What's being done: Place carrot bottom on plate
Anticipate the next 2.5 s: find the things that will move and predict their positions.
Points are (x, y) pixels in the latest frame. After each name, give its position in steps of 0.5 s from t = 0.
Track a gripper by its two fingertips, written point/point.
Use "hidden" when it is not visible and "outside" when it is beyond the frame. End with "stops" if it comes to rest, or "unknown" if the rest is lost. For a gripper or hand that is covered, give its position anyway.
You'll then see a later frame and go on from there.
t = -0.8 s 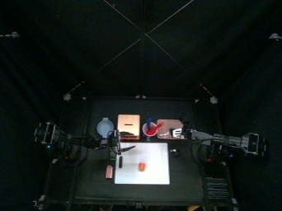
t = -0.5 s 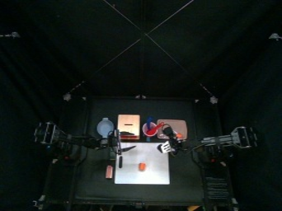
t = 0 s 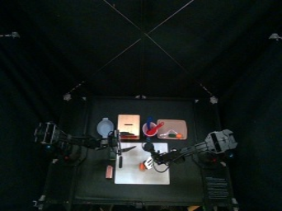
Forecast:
robot's right gripper: (142, 167)/(149, 161) (137, 169)/(146, 167) (137, 165)/(145, 164) (138, 164)/(145, 162) (156, 151)/(163, 149) (174, 130)/(181, 130)

